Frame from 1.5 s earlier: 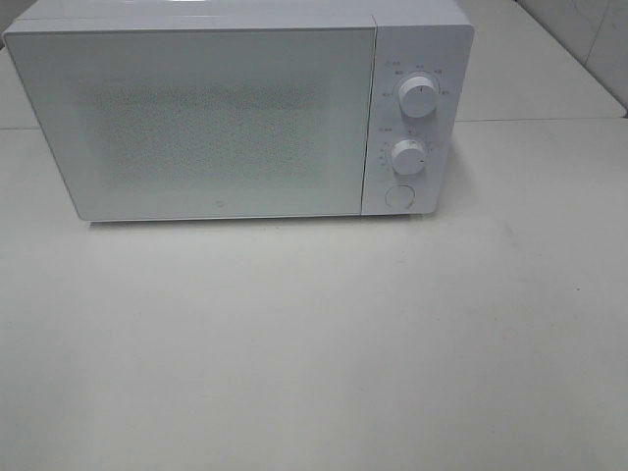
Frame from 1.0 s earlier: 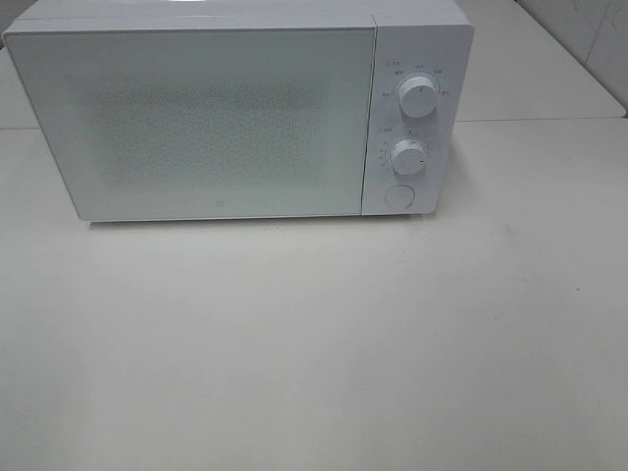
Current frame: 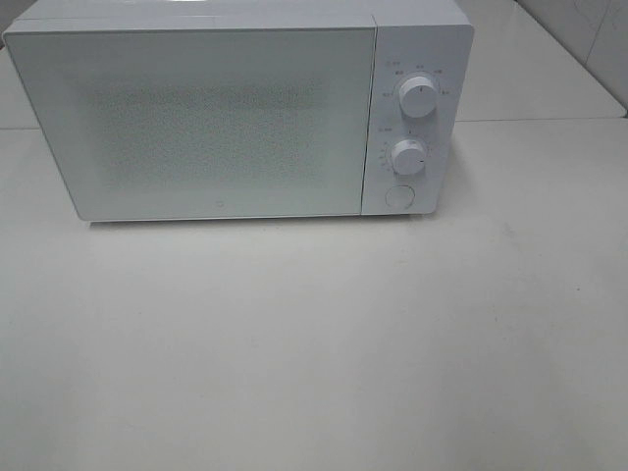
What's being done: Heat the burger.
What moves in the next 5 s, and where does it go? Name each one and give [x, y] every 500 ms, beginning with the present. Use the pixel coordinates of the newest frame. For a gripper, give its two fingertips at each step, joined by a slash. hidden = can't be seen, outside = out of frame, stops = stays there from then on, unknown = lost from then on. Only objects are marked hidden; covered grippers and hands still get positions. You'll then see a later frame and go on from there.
right gripper: outside outside outside [599, 113]/[606, 83] [531, 147]/[538, 115] [464, 182]/[471, 146] [425, 184]/[442, 171] [414, 186]/[416, 175] [395, 213]/[395, 203] [397, 208]/[397, 200] [397, 199]/[397, 190]

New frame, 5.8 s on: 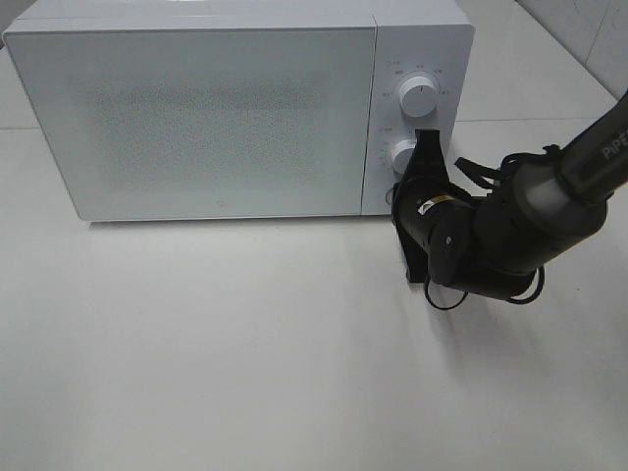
white microwave door: [204, 126] [204, 126] [190, 156] [140, 207] [118, 222] stops
right gripper: [398, 199]/[398, 190] [397, 199]/[397, 190] [396, 199]/[396, 190] [395, 199]/[395, 190] [396, 198]/[396, 189] [397, 209]/[398, 200] [391, 213]/[395, 204] [374, 224]/[355, 196] [366, 226]/[337, 178] [391, 195]/[397, 126] [425, 196]/[395, 77]

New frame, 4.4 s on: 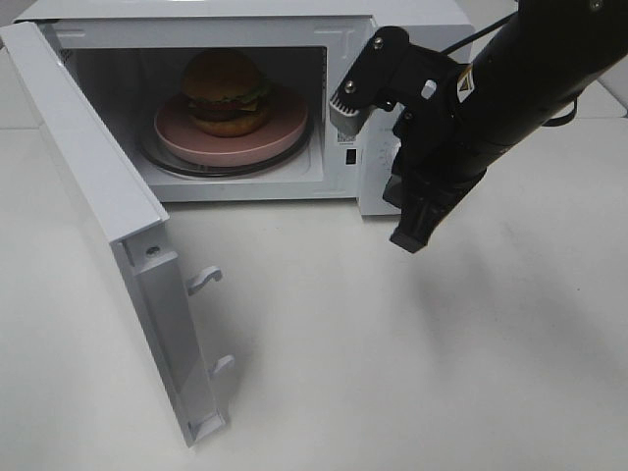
right gripper: [387, 195]/[397, 132] [420, 196]/[395, 83] [408, 201]/[377, 61] [368, 205]/[342, 59] [320, 200]/[295, 74] [300, 192]/[281, 72] [291, 182]/[277, 68] [270, 184]/[258, 79] [255, 191]/[248, 96] [251, 188]/[247, 118] [248, 180]/[247, 140]

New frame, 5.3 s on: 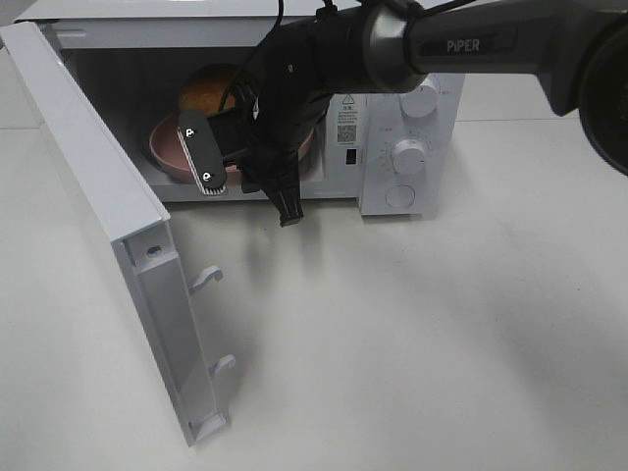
pink plate: [231, 144] [234, 160] [241, 173] [271, 182] [318, 195] [368, 212] [454, 224] [543, 218] [580, 219] [618, 220] [626, 248]
burger: [225, 111] [222, 123] [224, 133] [254, 143] [302, 154] [354, 162] [439, 167] [532, 155] hidden hidden hidden
right gripper: [248, 179]/[248, 157] [270, 184]/[267, 163] [295, 188]/[290, 167] [336, 194]/[331, 175] [387, 213]/[384, 194] [442, 242]/[439, 223] [522, 301]/[512, 284] [598, 311]/[589, 282] [611, 293]/[606, 268] [625, 275]/[623, 254] [626, 288]/[626, 268]

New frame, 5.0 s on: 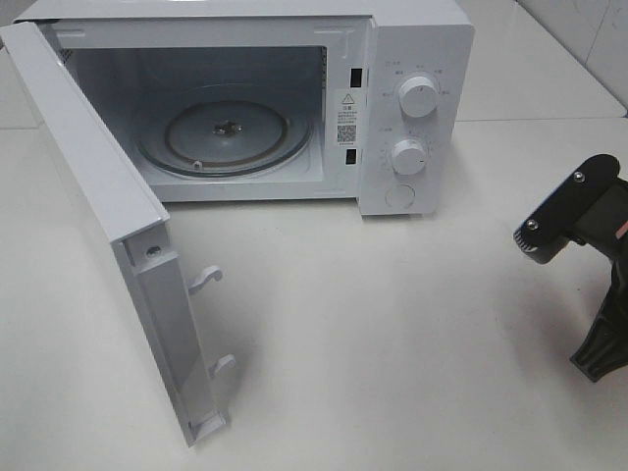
pink plate: [626, 250] [626, 294] [626, 319] [626, 329] stops
right gripper: [626, 289]/[626, 270] [626, 324]/[626, 304] [626, 348]/[626, 329] [626, 358]/[626, 339] [623, 378]/[626, 319] [599, 378]/[584, 320] [622, 359]/[626, 314] outside outside outside outside

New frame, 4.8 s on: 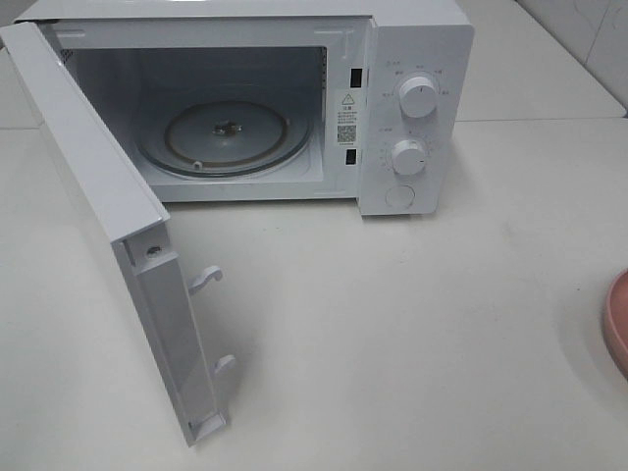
white microwave door: [118, 222] [118, 222] [118, 222] [118, 222] [118, 222] [118, 222] [118, 222] [118, 222] [129, 214] [184, 174] [204, 138]
left gripper: outside outside outside outside outside outside outside outside [53, 159]/[61, 214] [97, 152]/[106, 201] [154, 132]/[168, 180]

